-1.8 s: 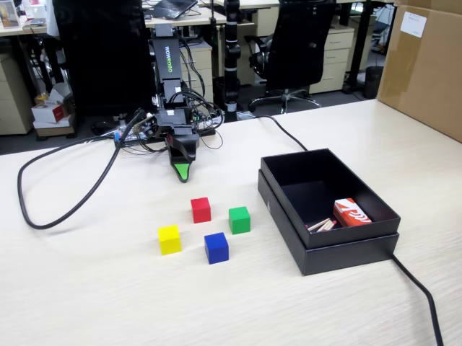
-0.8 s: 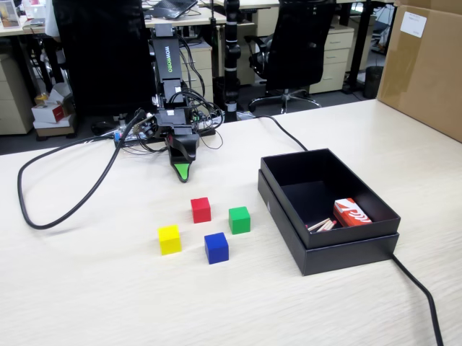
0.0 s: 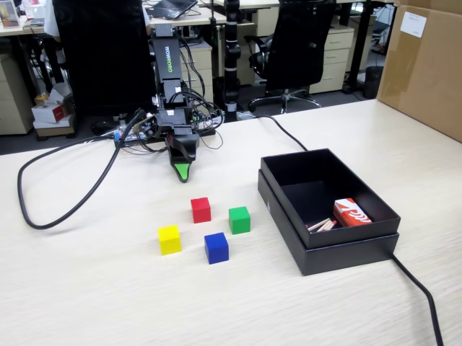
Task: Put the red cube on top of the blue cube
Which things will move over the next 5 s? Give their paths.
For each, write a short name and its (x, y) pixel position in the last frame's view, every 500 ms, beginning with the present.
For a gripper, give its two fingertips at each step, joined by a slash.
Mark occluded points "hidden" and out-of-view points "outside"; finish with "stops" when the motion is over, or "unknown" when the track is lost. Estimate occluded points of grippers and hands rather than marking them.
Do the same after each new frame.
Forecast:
red cube: (201, 210) (201, 210) (201, 210) (201, 210) (201, 210) (201, 210) (201, 210) (201, 210) (201, 210) (205, 206) (209, 202)
black robot gripper: (184, 181)/(193, 159) (184, 181)/(193, 159) (184, 180)/(192, 163) (184, 178)/(192, 167) (187, 174)/(193, 168) (191, 170)/(193, 170) (194, 186)/(195, 192) (196, 204)/(198, 214) (198, 210)/(200, 220) (201, 205)/(203, 215) (204, 201)/(206, 211)

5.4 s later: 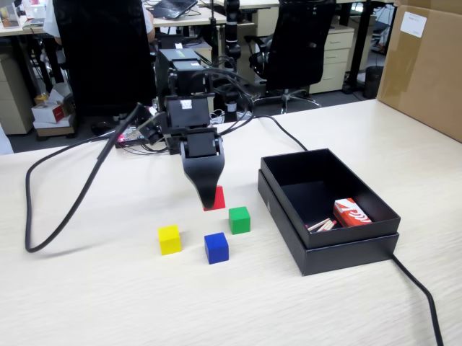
red cube: (212, 198) (214, 206) (216, 214) (217, 220) (217, 222) (216, 222) (216, 223) (216, 230) stops
black robot gripper: (206, 197)/(209, 208) (208, 206)/(210, 217) (210, 215)/(212, 226) (211, 221)/(213, 233) (210, 223)/(213, 234) (210, 223)/(212, 235) (210, 224)/(212, 236) (210, 225)/(212, 237) (214, 206)/(219, 208) (201, 161)/(205, 153) (194, 161)/(200, 152)

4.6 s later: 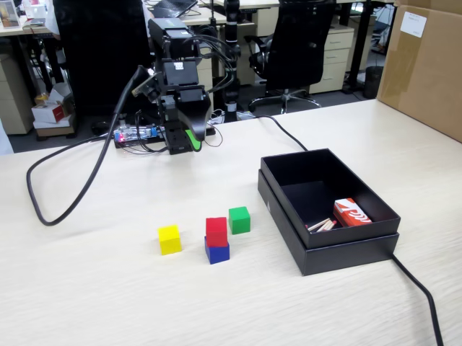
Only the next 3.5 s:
black robot gripper: (197, 151)/(201, 141) (194, 165)/(199, 156) (194, 176)/(199, 160) stops

